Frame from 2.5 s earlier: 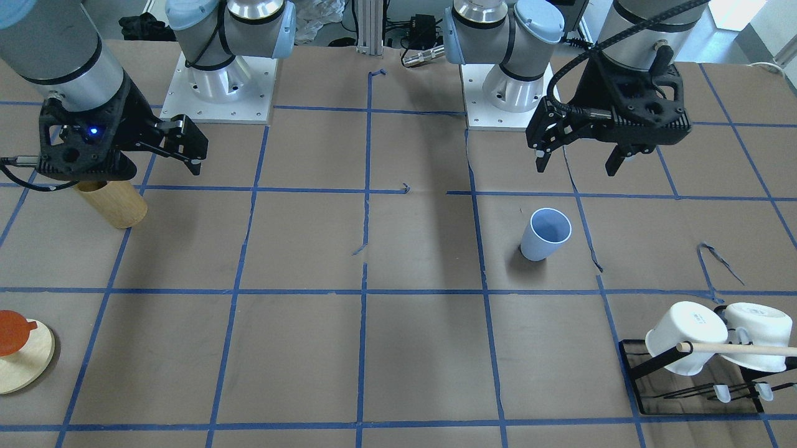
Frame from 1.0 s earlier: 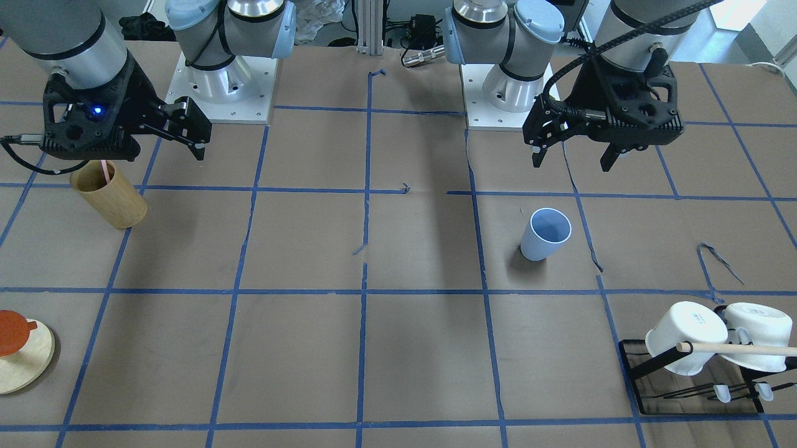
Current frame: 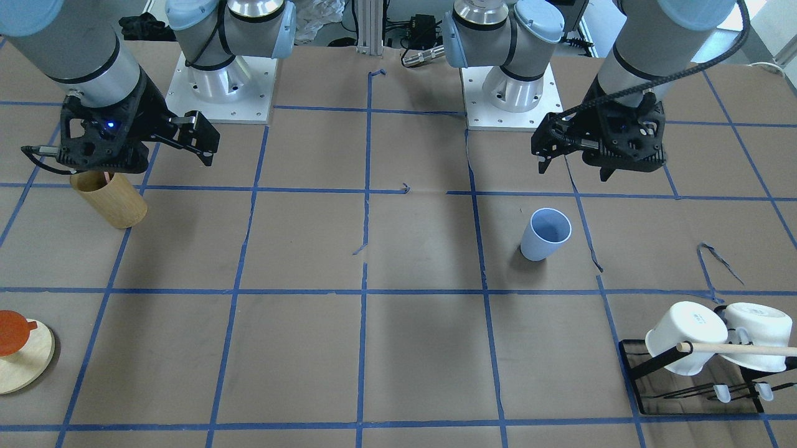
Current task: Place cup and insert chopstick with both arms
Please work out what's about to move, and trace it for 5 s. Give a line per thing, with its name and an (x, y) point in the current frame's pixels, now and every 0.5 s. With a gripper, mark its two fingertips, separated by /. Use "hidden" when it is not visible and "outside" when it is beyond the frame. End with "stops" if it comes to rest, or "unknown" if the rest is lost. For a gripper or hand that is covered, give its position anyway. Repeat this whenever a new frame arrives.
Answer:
light blue cup: (544, 234) (544, 234) (544, 234) (544, 234) (544, 234) (541, 234) (488, 244) (435, 254) (387, 265) (371, 279) (356, 293)
robot's left gripper: (599, 177)/(543, 170) (609, 192)/(560, 184) (615, 209)/(569, 203) (602, 217)/(559, 214) (585, 225)/(547, 224) (561, 228)/(553, 229) (536, 237)/(534, 237) (448, 238)/(446, 238) (409, 254)/(407, 255) (387, 277)/(384, 277) (375, 282)/(372, 283)
robot's right gripper: (208, 161)/(149, 157) (210, 154)/(152, 150) (210, 145)/(153, 138) (187, 139)/(133, 128) (146, 135)/(97, 118) (120, 135)/(75, 115) (112, 134)/(67, 114) (114, 134)/(77, 118) (112, 140)/(79, 124) (108, 136)/(84, 124) (108, 134)/(92, 125)

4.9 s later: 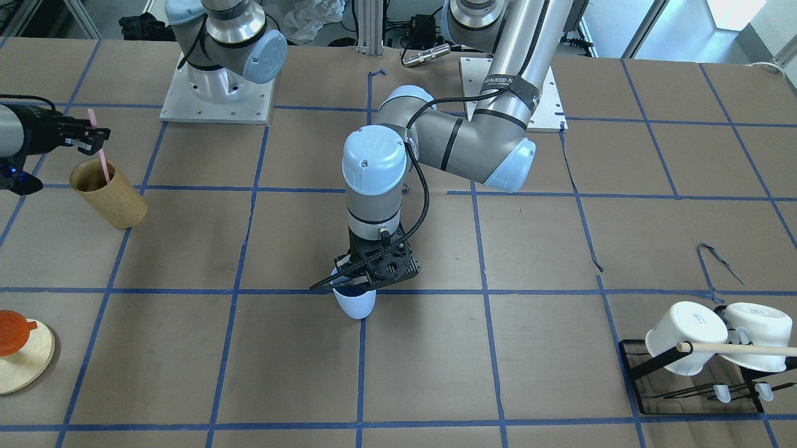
pink chopstick: (103, 165) (97, 164) (95, 161) (91, 145) (81, 112) (109, 106) (173, 134) (226, 176) (276, 218) (325, 259) (337, 268)
bamboo cylinder holder: (110, 194) (98, 190) (92, 188) (91, 190) (90, 192) (90, 193) (90, 193) hidden hidden hidden hidden
robot's left gripper: (375, 282)/(373, 283) (386, 282)/(361, 289) (467, 261)/(414, 269) (546, 238)/(490, 243) (572, 227)/(514, 232) (576, 227)/(518, 231) (594, 222)/(535, 228) stops
robot's right gripper: (108, 134)/(91, 125) (106, 132)/(95, 126) (102, 128)/(98, 126) (98, 115)/(94, 113) (82, 77)/(78, 75) (99, 54)/(95, 52) (180, 92)/(178, 90) (253, 167)/(251, 163) (309, 222)/(308, 217) (335, 233)/(334, 228) (357, 228)/(356, 223)

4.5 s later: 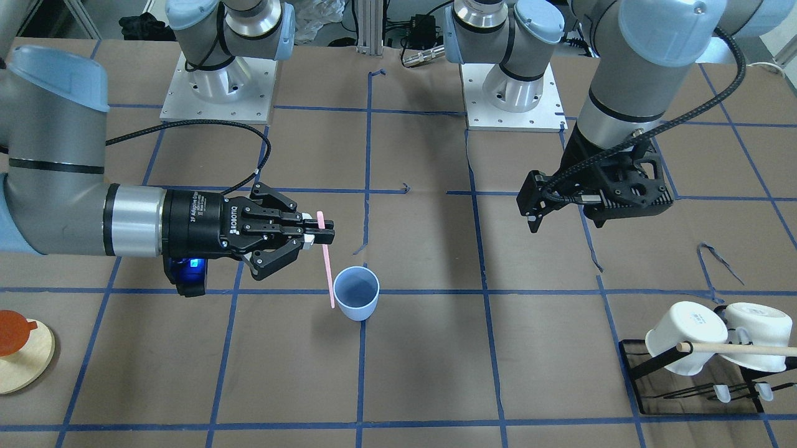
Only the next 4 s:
pink chopstick: (326, 260) (338, 269) (349, 277) (349, 287) (344, 297) (341, 304) stops
robot's right gripper: (336, 233)/(335, 228) (357, 228)/(357, 223) (360, 230)/(359, 224) (359, 244)/(354, 213) (335, 249)/(323, 210) (276, 249)/(250, 213) (213, 215)/(163, 196) (185, 175)/(125, 162) (203, 161)/(139, 153)

